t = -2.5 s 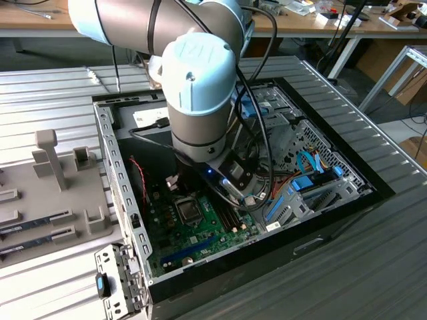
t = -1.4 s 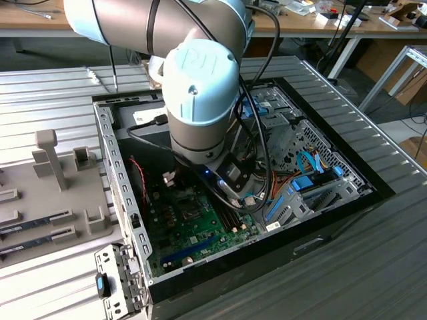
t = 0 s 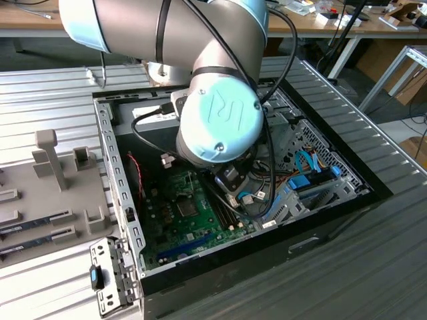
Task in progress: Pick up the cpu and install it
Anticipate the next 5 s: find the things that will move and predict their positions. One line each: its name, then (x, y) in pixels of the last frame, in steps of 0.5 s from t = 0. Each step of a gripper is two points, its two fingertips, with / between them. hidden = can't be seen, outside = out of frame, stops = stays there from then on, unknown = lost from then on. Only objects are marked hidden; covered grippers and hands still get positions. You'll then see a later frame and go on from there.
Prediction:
metal CPU socket cover: (181, 187) (184, 198) (186, 207) stops
thin metal socket lever: (191, 183) (194, 191) (196, 197) stops
gripper: (190, 158)/(189, 158) (190, 153)/(189, 153) (191, 151)/(191, 151) (193, 158)/(193, 158) (196, 167)/(196, 168) (199, 167)/(198, 167) (201, 165)/(201, 165) (207, 178)/(207, 178) (210, 185)/(210, 185) (205, 187)/(204, 187) (200, 188)/(200, 188)

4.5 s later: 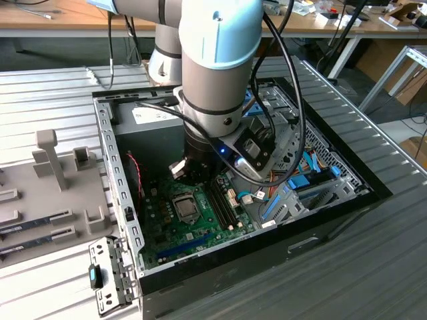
metal CPU socket cover: (186, 208) (186, 208) (186, 208) (186, 207) (186, 207) (185, 202) (183, 197) (182, 192) (181, 188) (180, 185) (179, 181)
thin metal socket lever: (196, 197) (196, 197) (196, 196) (195, 194) (194, 192) (193, 189) (192, 186) (191, 183) (190, 182) (190, 180) (189, 178)
gripper: (205, 187)/(204, 187) (200, 188)/(200, 188) (200, 188)/(200, 188) (198, 183)/(198, 183) (193, 174)/(193, 174) (191, 170)/(190, 170) (189, 168)/(188, 168) (185, 165)/(185, 165) stops

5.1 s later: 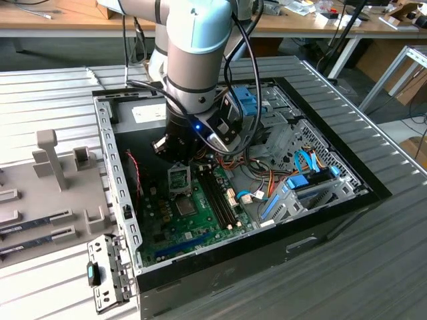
gripper: (183, 165)/(182, 165) (184, 162)/(184, 162) (185, 157)/(185, 157) (185, 155)/(185, 155) (187, 158)/(186, 158) (189, 164)/(189, 164) (190, 168)/(189, 169) (189, 172)/(189, 172) (188, 179)/(188, 179) (187, 187)/(186, 187) (187, 195)/(187, 195)

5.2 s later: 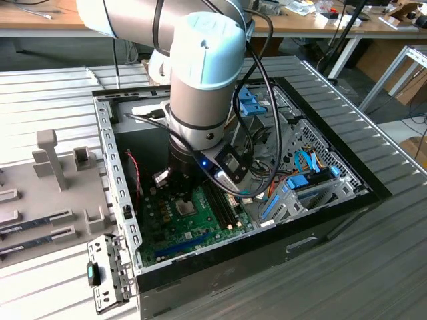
gripper: (187, 196)/(186, 197) (187, 197)/(186, 197) (193, 195)/(180, 199) (194, 200)/(181, 204) (194, 200)/(181, 204) (197, 199)/(178, 206) (196, 201)/(177, 208) (195, 202)/(176, 209) stops

